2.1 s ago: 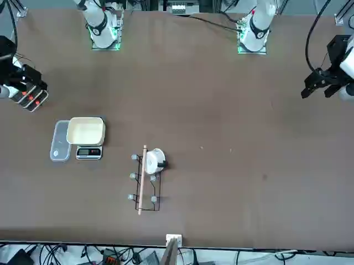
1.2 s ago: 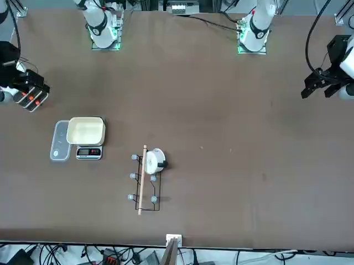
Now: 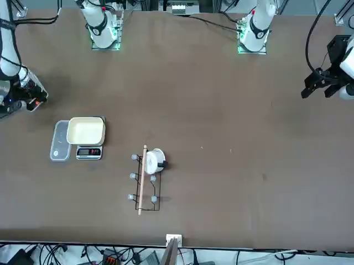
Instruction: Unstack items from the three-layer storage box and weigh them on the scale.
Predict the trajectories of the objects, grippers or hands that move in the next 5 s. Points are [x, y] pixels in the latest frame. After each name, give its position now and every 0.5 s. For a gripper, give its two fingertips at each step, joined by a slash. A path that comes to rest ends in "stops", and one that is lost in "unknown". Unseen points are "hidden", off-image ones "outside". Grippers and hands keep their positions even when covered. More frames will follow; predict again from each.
translucent drawer with orange handle: [17, 83] [17, 83] [17, 83] [17, 83] [17, 83] [17, 83] [17, 83] [17, 83] [19, 86] [24, 92] [27, 97]
left gripper: [46, 100]/[32, 103] [34, 86]/[22, 92] [32, 87]/[21, 94] [30, 89]/[20, 95] [28, 90]/[22, 94] [26, 91]/[23, 93] [26, 91]/[23, 93] [26, 92]/[24, 94] [28, 94]/[26, 97] [33, 101]/[31, 103] [37, 106]/[34, 108]

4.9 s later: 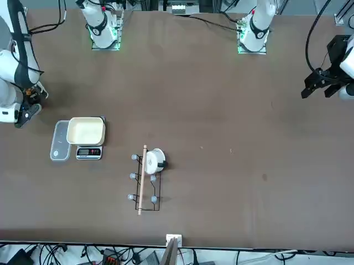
brown fried chicken wing: [28, 95] [28, 96] [28, 96] [28, 96] [28, 96] [28, 97] [29, 98] [32, 105] [48, 112] [74, 121] [91, 130]
left gripper: [36, 106]/[34, 108] [36, 102]/[31, 105] [33, 93]/[24, 98] [29, 89]/[19, 94] [32, 92]/[22, 97] [33, 95]/[24, 100] [30, 96]/[26, 99] [36, 104]/[32, 107] [52, 112]/[49, 116] [78, 123]/[77, 127] [87, 128]/[87, 132]

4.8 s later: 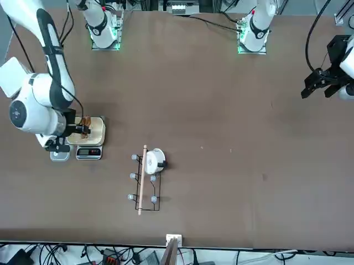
translucent drawer with orange handle: hidden hidden hidden hidden [24, 92] [22, 89] [18, 85] [17, 83] [17, 83] hidden hidden
brown fried chicken wing: [86, 127] [96, 132] stops
left gripper: [90, 129]/[90, 133] [85, 127]/[85, 132] [55, 109]/[53, 112] [47, 105]/[45, 108] [40, 101]/[37, 103] [34, 97]/[32, 99] [29, 93]/[27, 96] [31, 93]/[26, 96] [39, 95]/[30, 101] [38, 97]/[29, 103] [36, 96]/[28, 101]

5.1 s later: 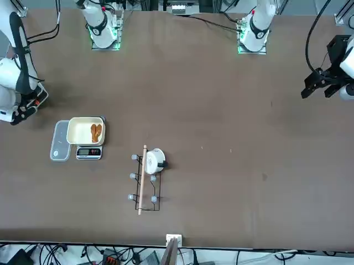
translucent drawer with orange handle: [23, 88] [23, 88] [23, 88] [23, 88] [25, 90] [29, 97] [32, 102] stops
left gripper: [35, 96]/[27, 101] [34, 96]/[28, 101] [33, 97]/[30, 100] [33, 98]/[30, 100] [35, 100]/[32, 102] [39, 107]/[37, 109] [42, 111]/[39, 114] [44, 112]/[39, 115] [40, 104]/[34, 108] [37, 97]/[29, 101] [37, 94]/[27, 100]

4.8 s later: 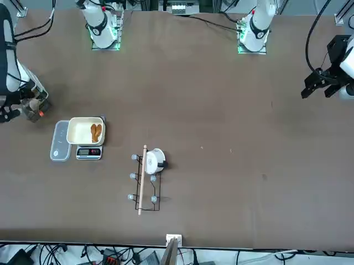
white dumpling: [34, 104] [34, 104] [34, 104] [34, 104] [34, 105] [37, 108] [52, 118] [75, 127] [79, 131] [81, 134] [81, 134]
left gripper: [35, 93]/[27, 98] [39, 96]/[28, 102] [43, 98]/[30, 105] [42, 100]/[30, 107] [40, 102]/[31, 108] [43, 104]/[33, 110] [58, 113]/[48, 119] [80, 122]/[72, 127] [86, 126]/[76, 130] [83, 125]/[72, 128] [69, 118]/[61, 121]

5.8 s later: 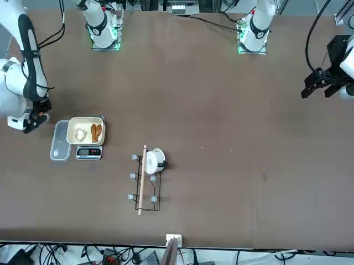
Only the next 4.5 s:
translucent drawer with orange handle: [33, 102] [29, 96] [25, 91] [23, 88] [23, 88] [23, 88] hidden hidden hidden hidden
left gripper: [48, 108]/[45, 110] [42, 103]/[40, 106] [37, 99]/[35, 101] [37, 97]/[33, 101] [42, 99]/[34, 104] [44, 100]/[34, 106] [43, 101]/[35, 107] [41, 102]/[35, 106] stops

